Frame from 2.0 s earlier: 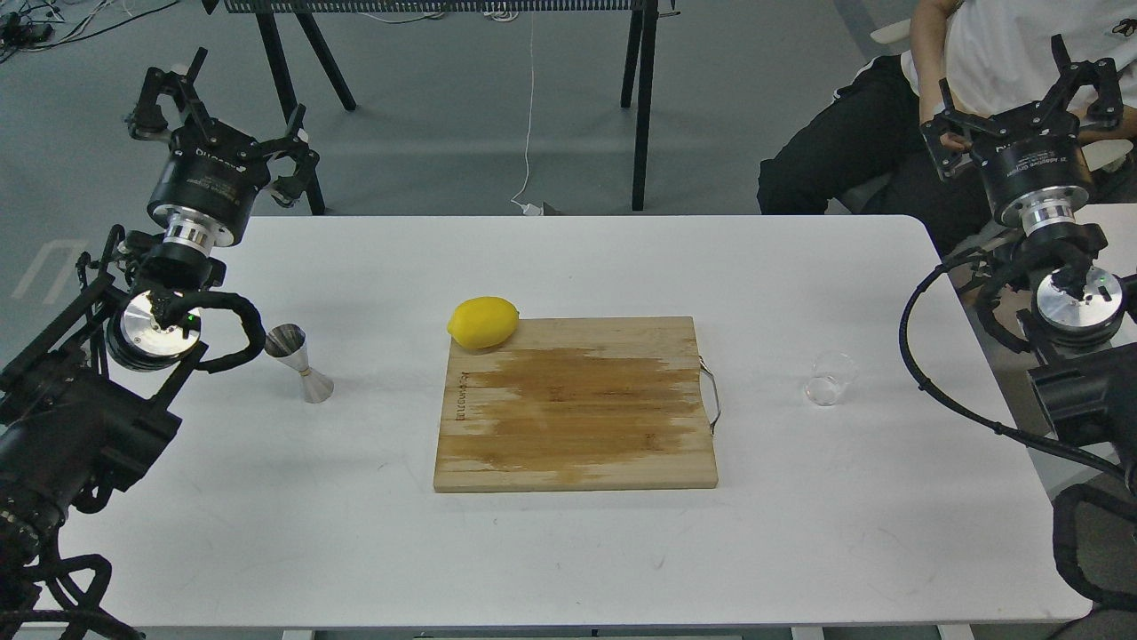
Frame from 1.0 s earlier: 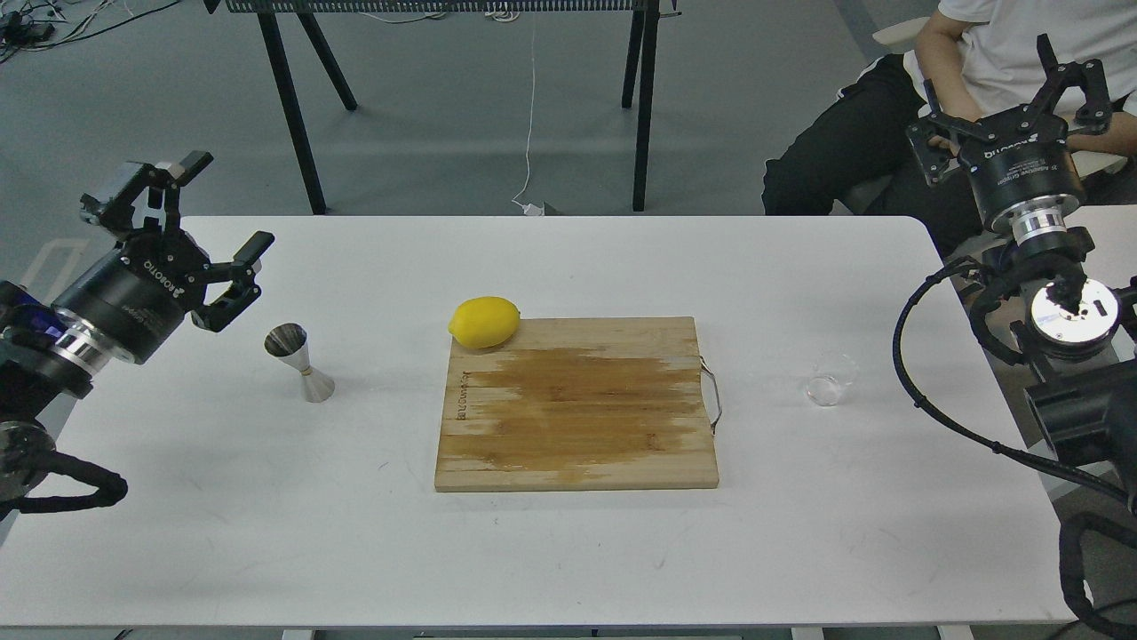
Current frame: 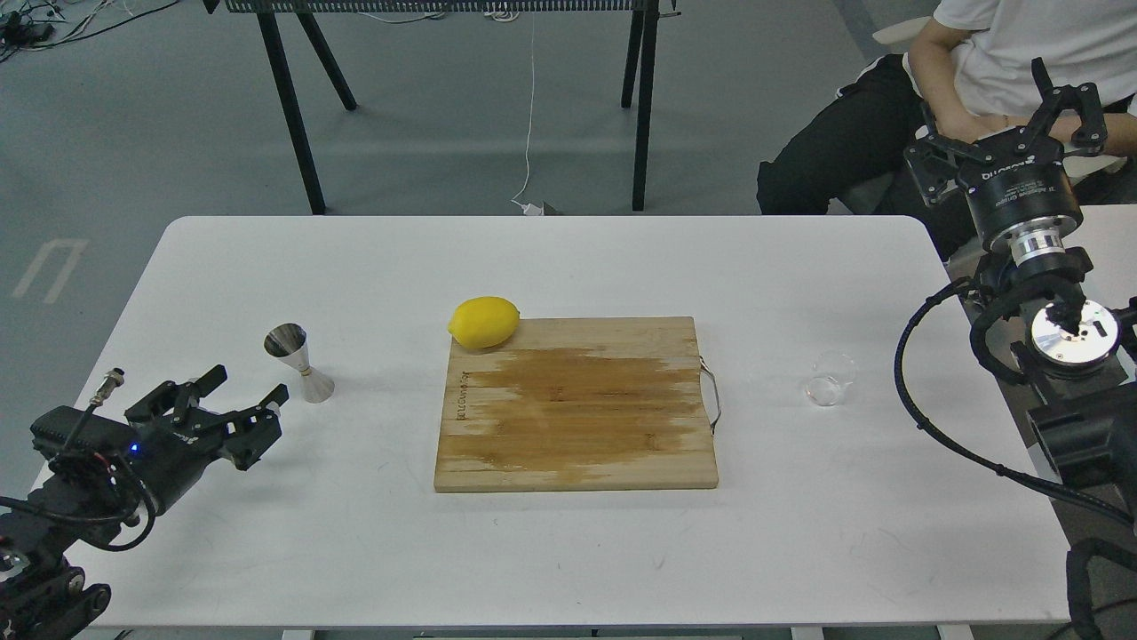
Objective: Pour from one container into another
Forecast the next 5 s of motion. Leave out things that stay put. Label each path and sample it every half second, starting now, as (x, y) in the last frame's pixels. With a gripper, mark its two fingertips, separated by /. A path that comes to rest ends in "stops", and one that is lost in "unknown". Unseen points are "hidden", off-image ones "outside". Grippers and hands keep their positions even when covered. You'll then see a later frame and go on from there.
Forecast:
steel jigger: (298, 363) (298, 363) (298, 363) (304, 360) (346, 264) (518, 251) (583, 335) (594, 356) (592, 362) (589, 367) (586, 372)
robot's left gripper: (283, 395)/(227, 375) (327, 386)/(275, 368) (332, 363)/(294, 352) (319, 363)/(312, 361) (345, 284)/(341, 283) (538, 247)/(535, 244) (600, 350)/(598, 347) (607, 368)/(602, 362) (611, 377)/(601, 366) (610, 384)/(590, 361) (619, 395)/(583, 352)
robot's right gripper: (1036, 63)/(933, 101) (1039, 66)/(936, 104) (1041, 72)/(939, 110) (1048, 70)/(945, 108) (1065, 66)/(960, 106) outside/(1028, 119) outside/(1052, 135) outside/(1049, 138) outside/(1046, 140) stops

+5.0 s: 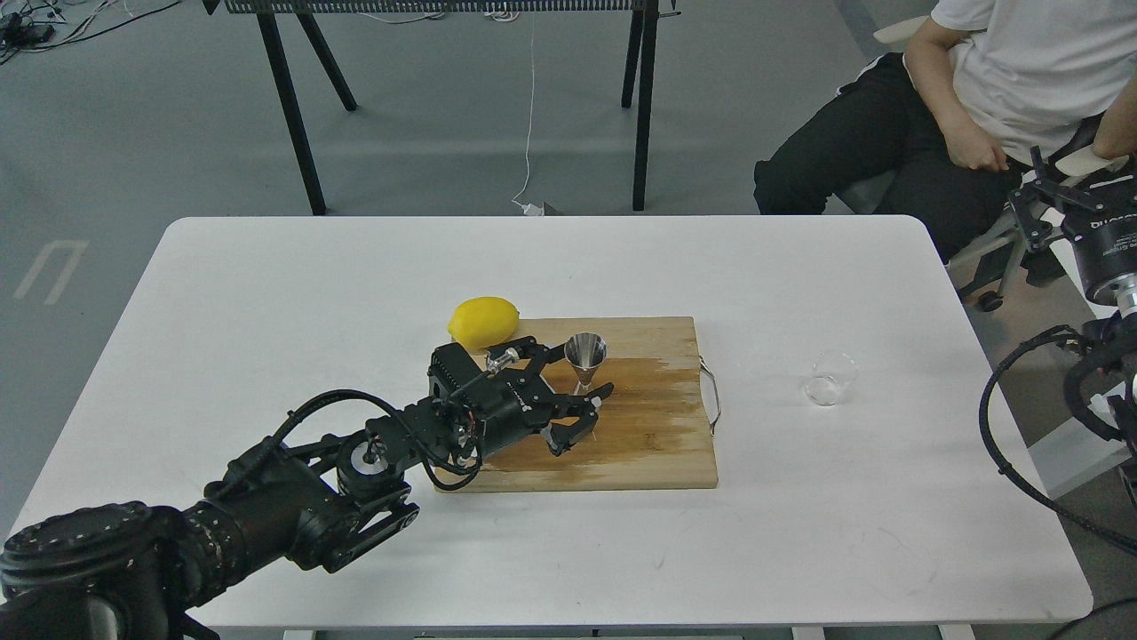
small clear glass cup: (828, 379) (828, 379) (828, 379) (828, 379) (828, 379) (828, 379) (829, 379) (829, 378) (818, 370) (718, 297) (636, 260)
robot's left gripper: (612, 396)/(576, 351) (532, 398)/(496, 352) (420, 152)/(411, 194) (225, 72)/(307, 138) (139, 92)/(236, 139) (134, 91)/(232, 136) (129, 95)/(227, 140) (110, 89)/(210, 136) (94, 83)/(197, 130) (78, 82)/(182, 130) (59, 89)/(165, 136)
robot's right gripper: outside/(1045, 146) outside/(1051, 158) outside/(1045, 242) (1066, 324)/(975, 345) (967, 406)/(889, 408) (898, 390)/(828, 397) (865, 384)/(801, 388) (842, 372)/(807, 374) (829, 360)/(804, 362) (751, 273)/(727, 284) (642, 240)/(626, 262)

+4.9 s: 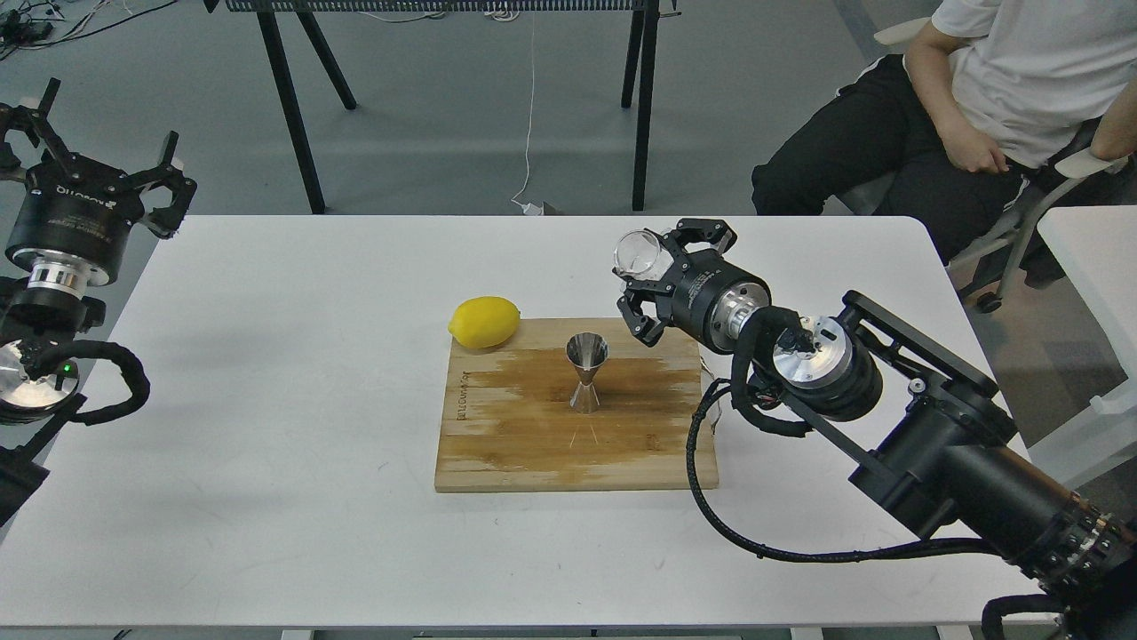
small clear glass cup: (640, 258) (618, 274) (604, 299) (598, 310) (600, 313) (602, 310) (597, 309) (587, 302) (589, 302) (603, 300) (669, 274)
robot's left gripper: (62, 87)/(168, 135) (45, 98)/(153, 144) (33, 95)/(142, 142) (36, 101)/(144, 147) (40, 105)/(147, 150) stops
robot's right gripper: (644, 238)/(626, 259) (620, 251)/(606, 275) (604, 268)/(597, 294) (595, 277)/(593, 301) (599, 280)/(600, 304) (602, 278)/(605, 301) (586, 287)/(593, 308) (567, 288)/(576, 306) (567, 288)/(578, 304) (576, 292)/(588, 306) (663, 224)/(655, 251)

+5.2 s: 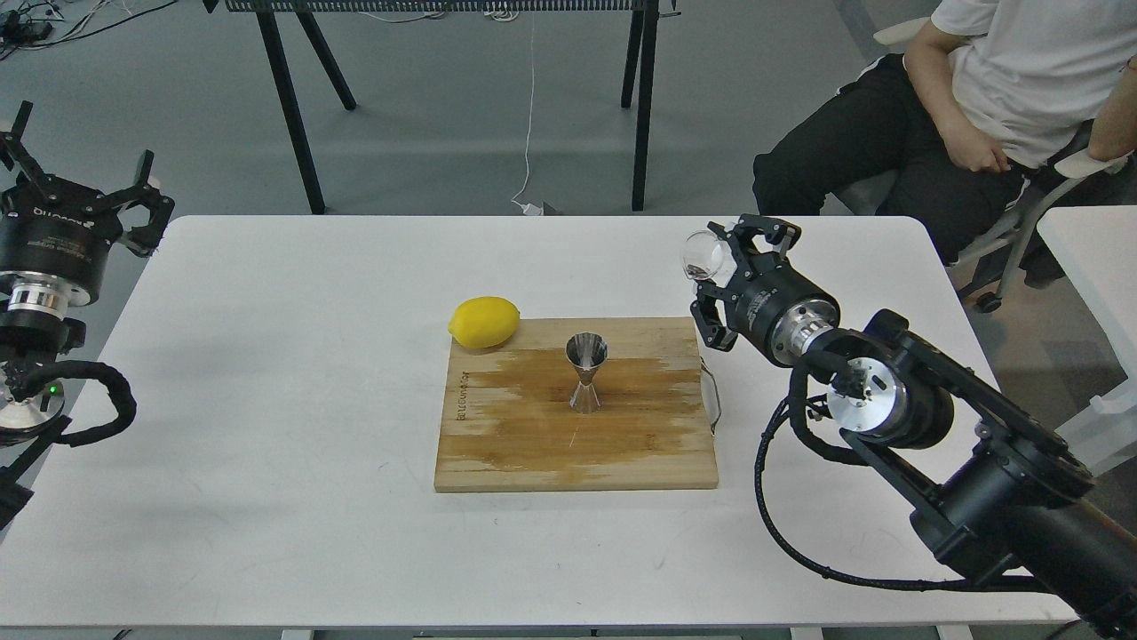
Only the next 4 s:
small clear glass cup: (705, 260) (809, 332) (858, 389) (873, 392) (874, 396) stops
robot's left gripper: (33, 110)/(142, 154) (35, 110)/(144, 154) (36, 111)/(144, 156) (44, 115)/(151, 158) (44, 114)/(151, 157) (45, 115)/(152, 158) (45, 114)/(152, 158) (41, 112)/(149, 156) (97, 105)/(196, 150)
robot's right gripper: (725, 233)/(709, 257) (832, 328)/(809, 340) (864, 389)/(841, 396) (884, 377)/(847, 386) (888, 375)/(850, 385) (898, 384)/(841, 398) (906, 371)/(841, 387) (941, 238)/(863, 270) (1036, 62)/(933, 102)

